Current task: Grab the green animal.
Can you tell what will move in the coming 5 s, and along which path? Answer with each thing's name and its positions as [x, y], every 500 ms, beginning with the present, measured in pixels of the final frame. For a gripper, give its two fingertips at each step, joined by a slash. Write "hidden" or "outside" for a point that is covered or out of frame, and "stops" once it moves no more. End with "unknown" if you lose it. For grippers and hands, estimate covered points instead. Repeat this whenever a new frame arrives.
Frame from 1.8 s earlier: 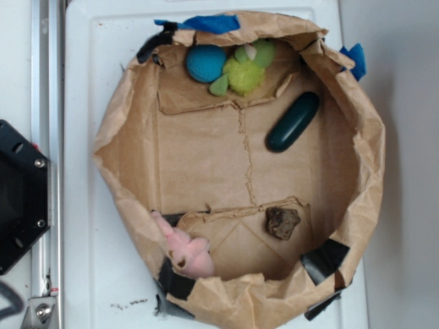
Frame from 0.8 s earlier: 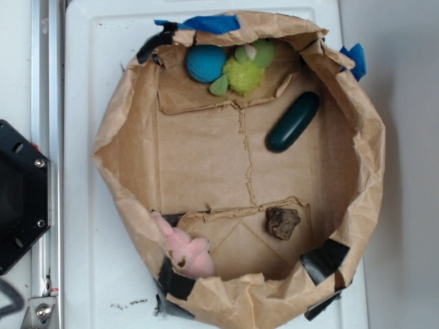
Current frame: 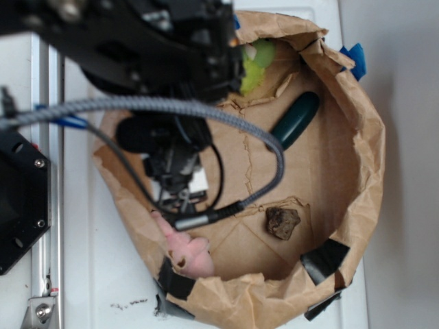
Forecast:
robot's right gripper: [170, 103]/[186, 191] [223, 117]/[237, 186] [230, 92]/[243, 157] [231, 30]/[250, 96] [240, 23]/[261, 90] [242, 23]/[261, 90] [266, 32]/[282, 98] [268, 53]/[284, 118] [254, 71]/[270, 136] [252, 94]/[267, 158] [250, 101]/[266, 163]

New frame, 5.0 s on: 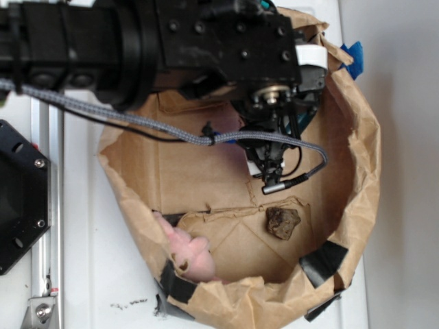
robot's right gripper: [250, 101]/[266, 163] [234, 72]/[251, 134] [225, 57]/[241, 121] [245, 41]/[262, 103] [258, 46]/[266, 106] [262, 48]/[268, 104] [270, 47]/[275, 80] [270, 50]/[274, 77] [262, 88]/[263, 106] [246, 103]/[246, 123] [244, 70]/[247, 118]

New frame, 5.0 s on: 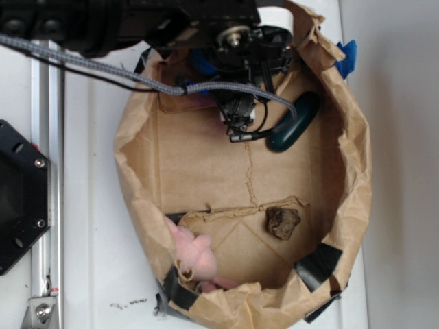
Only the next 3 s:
green plush animal: hidden hidden hidden [243, 64] [242, 64] [242, 64] [249, 85]
robot's right gripper: [244, 70]/[247, 118] [248, 53]/[252, 112] [246, 55]/[249, 113] [245, 61]/[248, 116] [244, 71]/[247, 107] [242, 72]/[245, 107] [241, 119]/[243, 161]

